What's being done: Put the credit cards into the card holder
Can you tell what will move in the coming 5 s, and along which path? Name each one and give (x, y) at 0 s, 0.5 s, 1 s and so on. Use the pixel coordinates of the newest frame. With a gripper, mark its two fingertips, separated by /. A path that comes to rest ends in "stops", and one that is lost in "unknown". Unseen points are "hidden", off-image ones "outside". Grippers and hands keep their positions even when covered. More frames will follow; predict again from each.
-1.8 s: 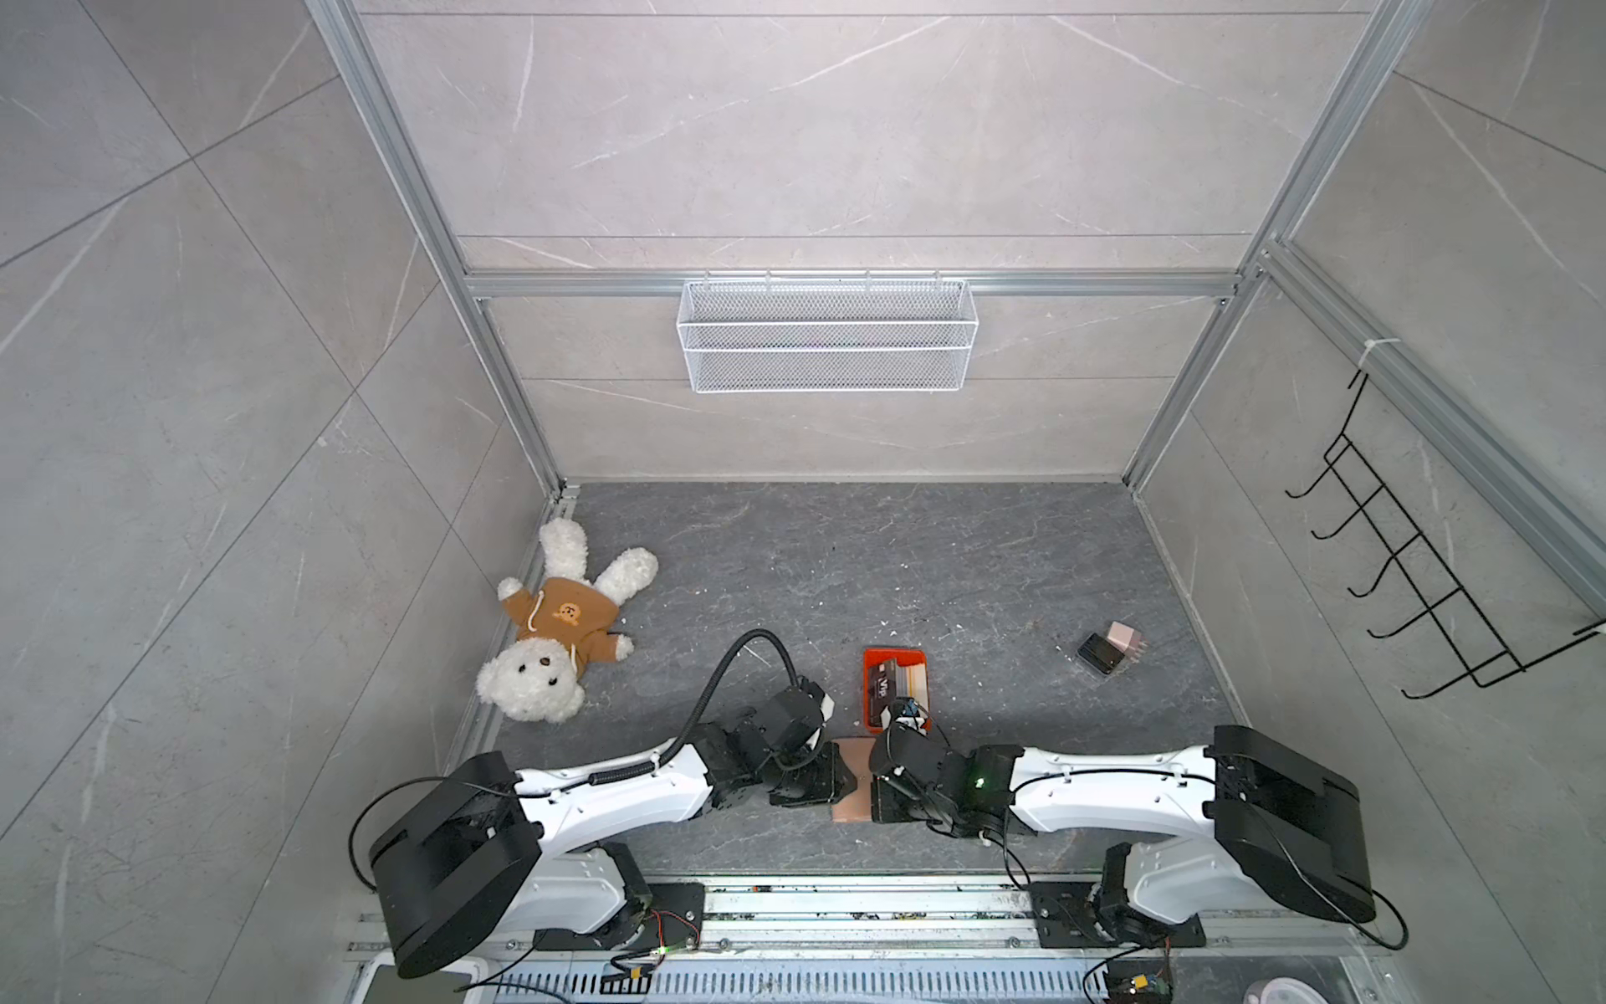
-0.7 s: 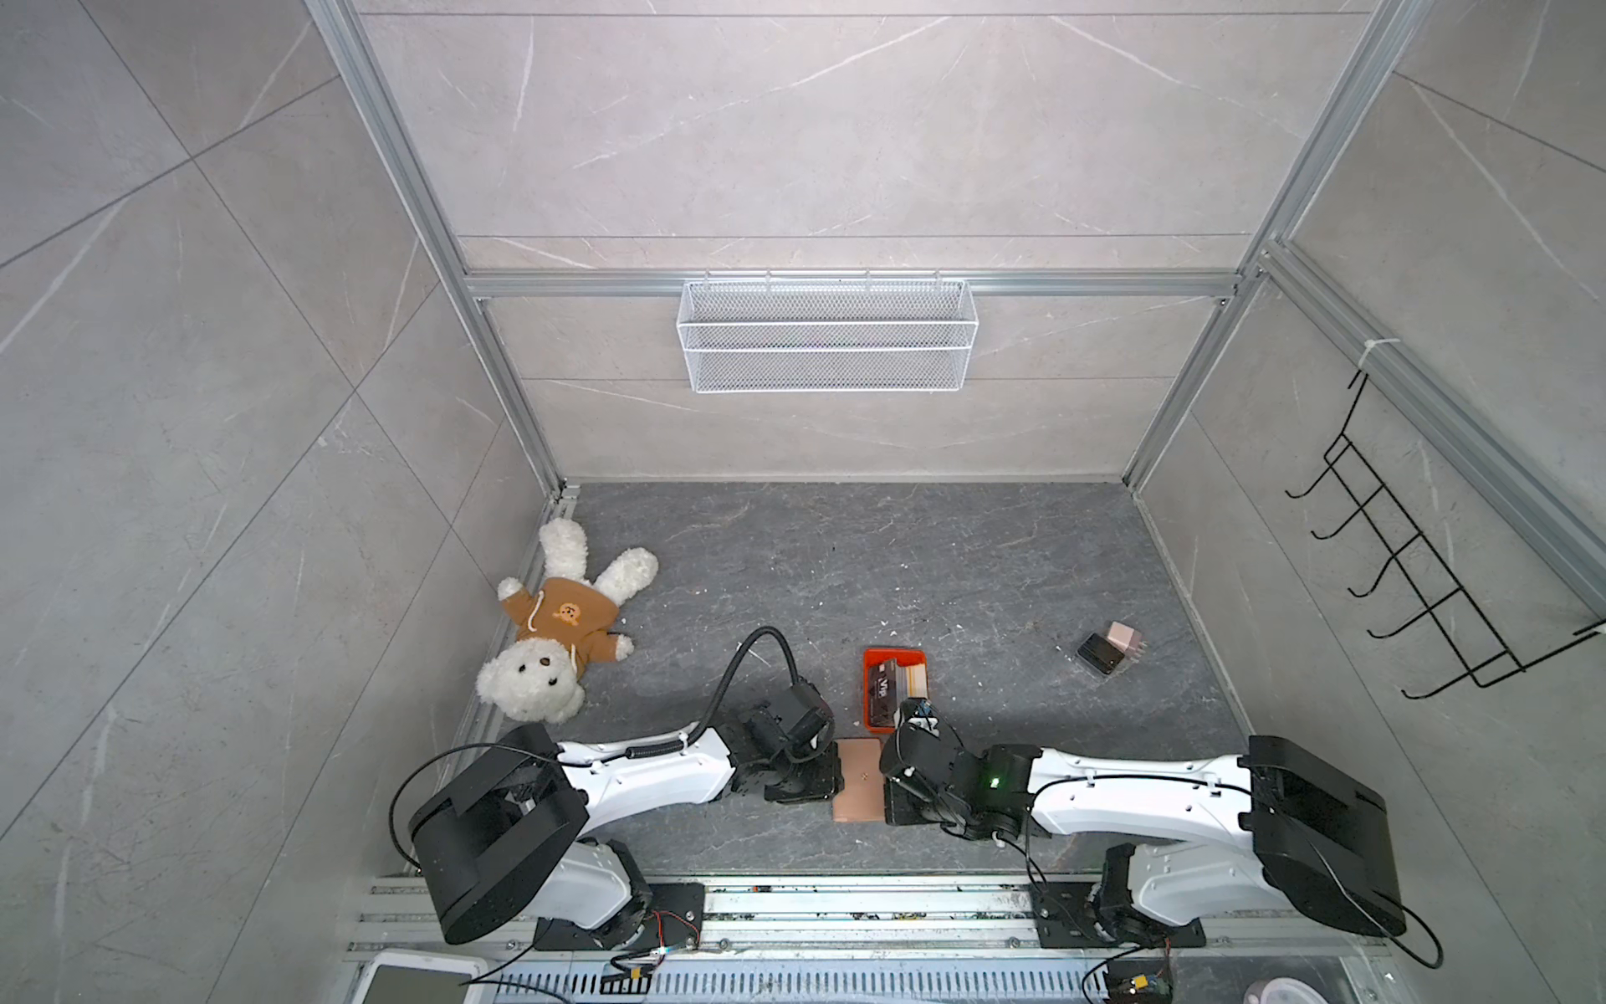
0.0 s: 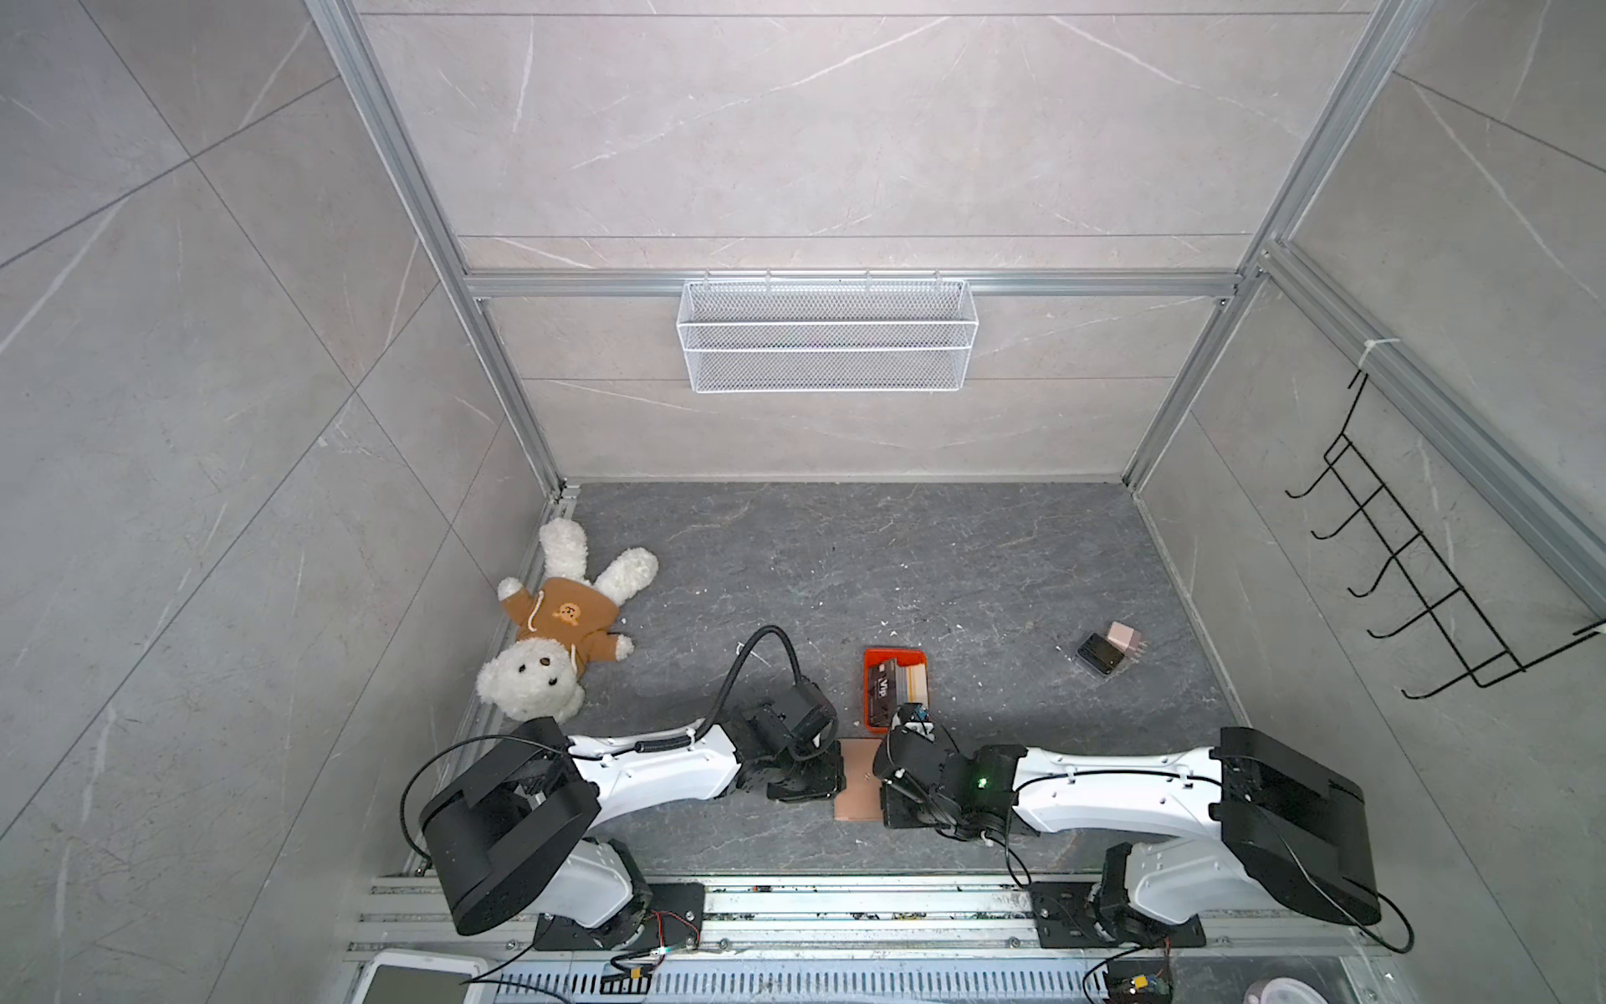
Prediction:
right gripper: (886, 818)/(883, 791) (895, 811)/(892, 784) (903, 803)/(901, 778) (919, 784)/(919, 765) (926, 783)/(925, 765) (932, 786)/(929, 768) (932, 786)/(930, 768) (929, 786)/(927, 768) (927, 786)/(926, 768) (926, 786)/(926, 768) (913, 784)/(913, 765)

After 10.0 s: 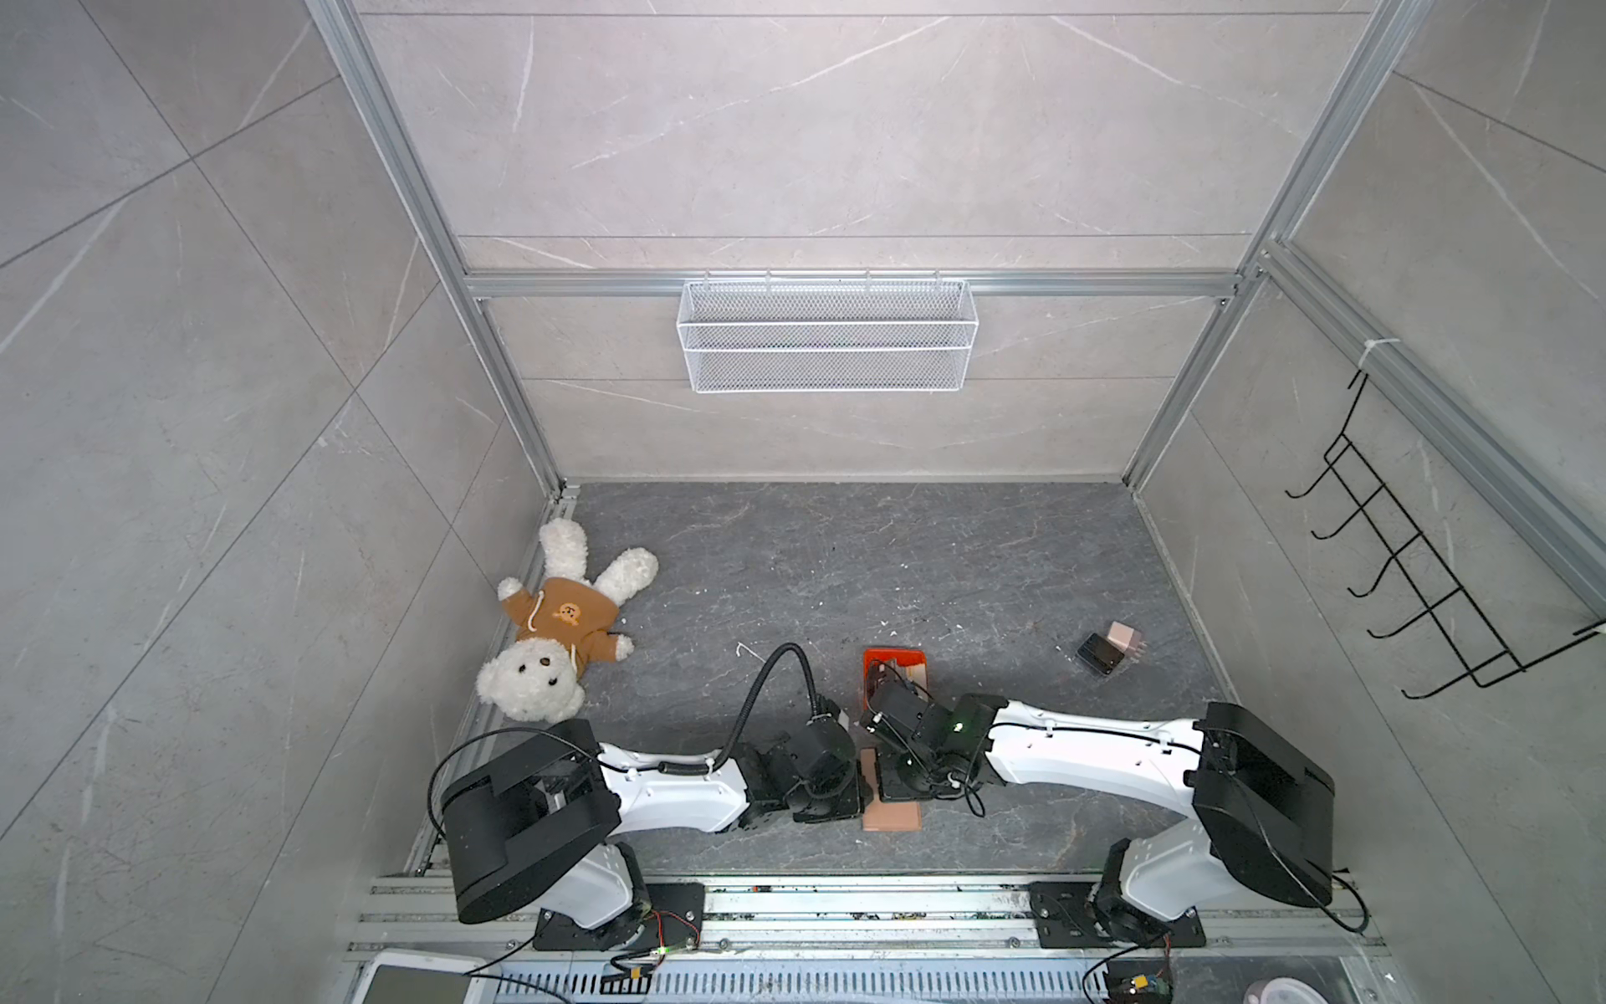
left gripper: (868, 808)/(868, 788) (868, 808)/(868, 788) (868, 808)/(868, 788) (868, 808)/(868, 788) (868, 808)/(868, 788) (868, 808)/(868, 788) (862, 806)/(863, 786) (852, 802)/(854, 782) (839, 771)/(843, 749) (798, 719)/(800, 694) (733, 689)/(730, 658)
right gripper: (881, 796)/(878, 773) (881, 796)/(878, 773) (879, 795)/(877, 773) (885, 793)/(882, 771) (888, 796)/(886, 774) (887, 798)/(884, 776) (889, 794)/(886, 771) (894, 788)/(889, 764) (899, 772)/(892, 741) (931, 732)/(924, 694) (986, 677)/(987, 640)

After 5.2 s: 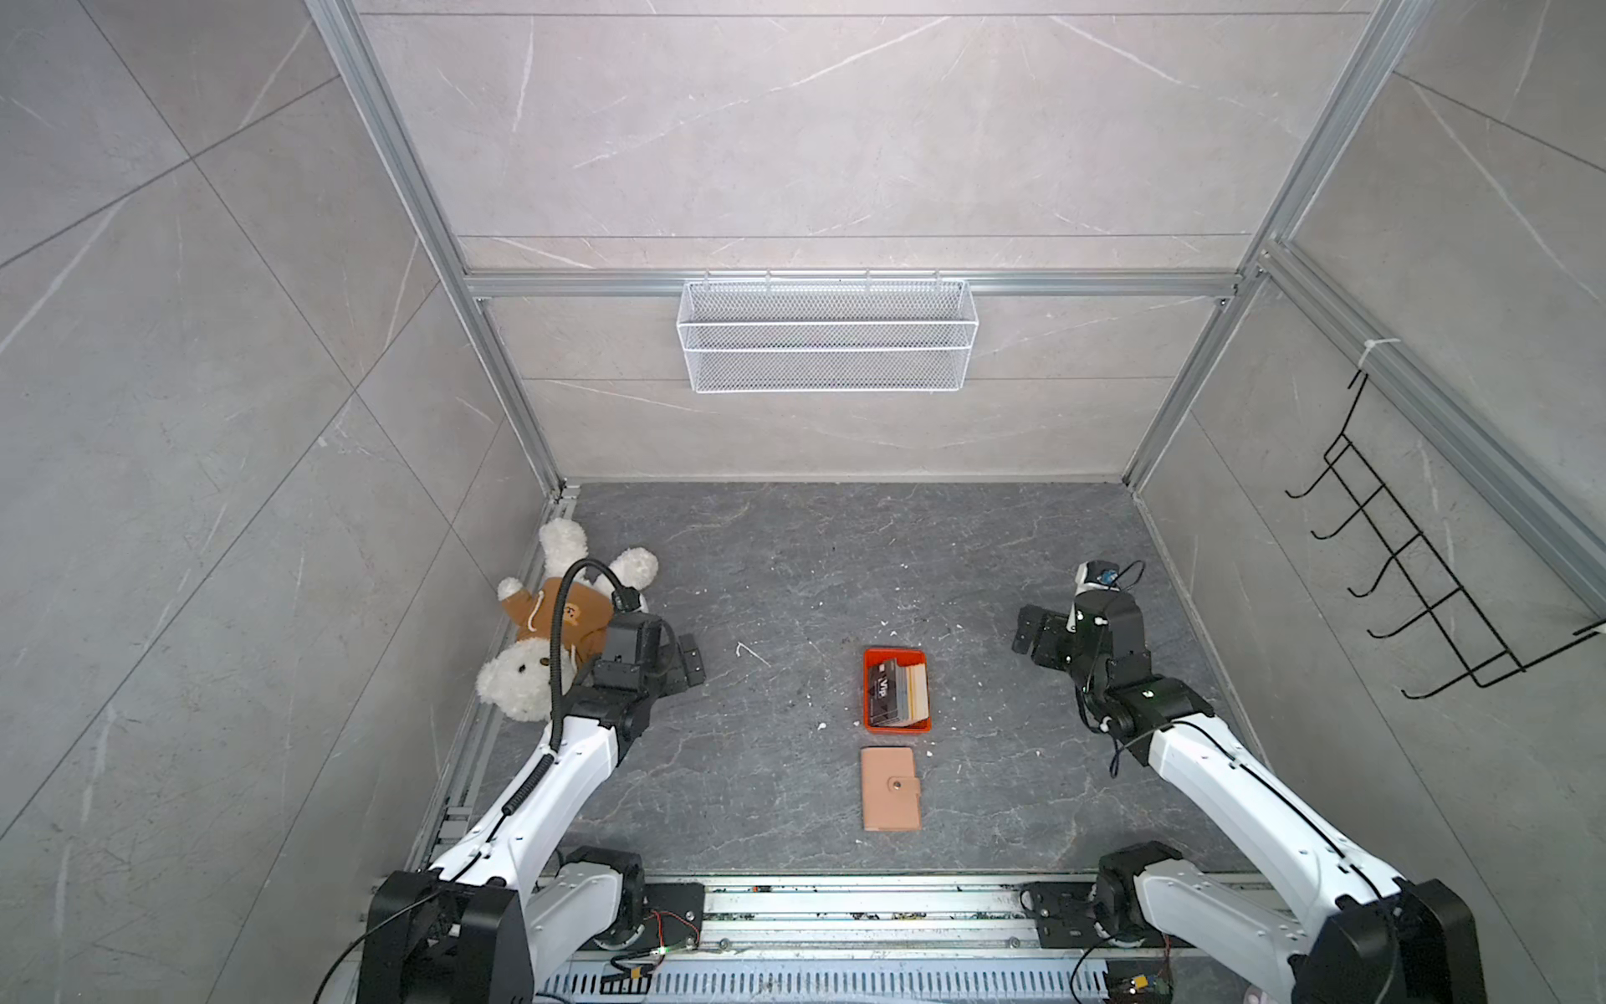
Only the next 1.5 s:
left gripper: (700, 683)/(695, 650) (678, 685)/(675, 655) (666, 675)/(663, 648) (667, 673)/(665, 648)

